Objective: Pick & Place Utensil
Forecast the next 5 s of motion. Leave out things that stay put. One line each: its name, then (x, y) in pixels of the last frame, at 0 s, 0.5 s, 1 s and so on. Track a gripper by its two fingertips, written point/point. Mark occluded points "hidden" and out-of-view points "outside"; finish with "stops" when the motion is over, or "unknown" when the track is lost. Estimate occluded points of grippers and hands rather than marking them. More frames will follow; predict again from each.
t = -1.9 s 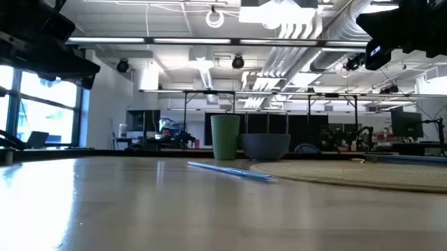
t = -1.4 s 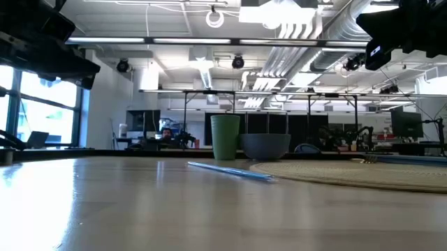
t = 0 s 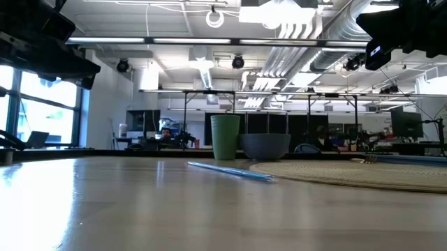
robot's right gripper: (358, 17)/(357, 18) (358, 17)/(357, 18) (358, 17)/(357, 18) (358, 17)/(357, 18) (357, 18)/(356, 19) (353, 7)/(352, 8) (345, 5)/(344, 6) (304, 32)/(304, 34) (272, 57)/(275, 60) (259, 107)/(262, 106) (253, 133)/(256, 133)

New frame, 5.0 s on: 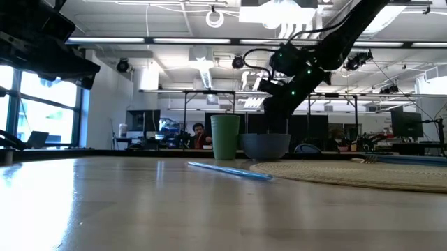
blue-grey bowl: (265, 146) (265, 146) (265, 146) (265, 146) (266, 146) (271, 146) (292, 130) (321, 119) (349, 119) (362, 123) (370, 132)
robot's right gripper: (253, 133)/(256, 133) (256, 140)/(259, 139) (256, 139)/(258, 138) (255, 139)/(257, 138) (256, 138)/(257, 138) (259, 139)/(260, 139) (268, 120)/(268, 120) (307, 104)/(307, 104) (354, 117)/(354, 117) (355, 112)/(355, 112) (353, 102)/(353, 102)

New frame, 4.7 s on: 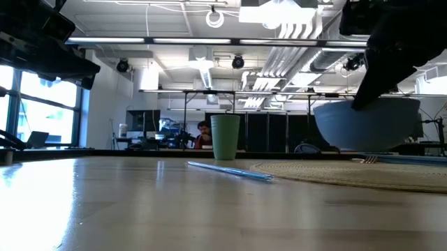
blue-grey bowl: (367, 125) (372, 136) (375, 144) stops
robot's right gripper: (352, 108)/(352, 108) (362, 124)/(362, 124) (363, 130)/(363, 130) (372, 136)/(370, 136) (353, 88)/(353, 90) (343, 104)/(353, 101) (352, 125)/(364, 120) (356, 150)/(370, 147) (350, 158)/(363, 158) (353, 162)/(364, 162) (358, 163)/(359, 163)

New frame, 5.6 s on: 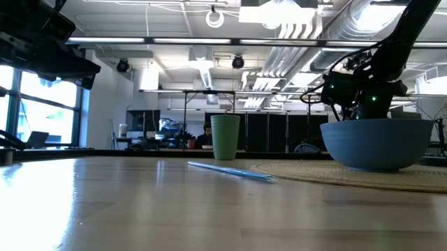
copper fork: hidden hidden (314, 149) (315, 154) (315, 158) (316, 160) (316, 160) (317, 160) (318, 160) (320, 156) (324, 126)
robot's right gripper: (357, 162)/(357, 162) (341, 153)/(342, 153) (321, 150)/(321, 149) (323, 159)/(324, 159) (303, 148)/(307, 148) (302, 150)/(307, 149) (295, 155)/(300, 154) (304, 163)/(309, 162) (317, 164)/(320, 164) (316, 163)/(316, 163) (299, 121)/(299, 121)

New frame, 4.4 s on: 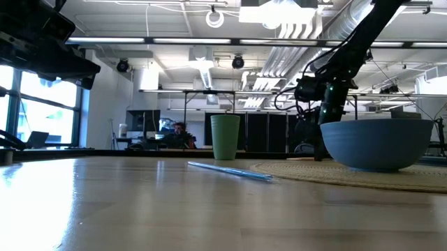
blue-grey bowl: (377, 145) (377, 145) (377, 145) (377, 145) (377, 145) (378, 145) (376, 144) (368, 138) (369, 138) (371, 139) (373, 142)
copper fork: (320, 160) (323, 130) (326, 101) (331, 84) (339, 116) (342, 125) (339, 131) (334, 137) (334, 137) stops
robot's right gripper: (316, 164)/(317, 164) (300, 128)/(300, 128) (308, 91)/(309, 91) (324, 87)/(324, 87) (339, 122)/(339, 122) (340, 127)/(341, 127) (338, 132)/(339, 132) (338, 131)/(340, 132) (341, 134)/(342, 135) (348, 136)/(349, 137) (352, 139)/(353, 139)

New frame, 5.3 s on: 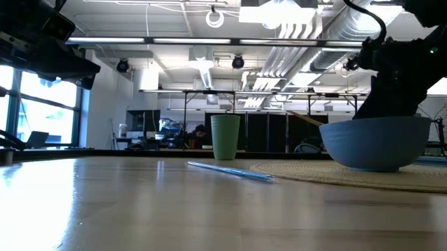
robot's right gripper: (350, 126)/(351, 126) (337, 76)/(337, 77) (374, 46)/(373, 47) outside outside outside outside outside outside outside outside

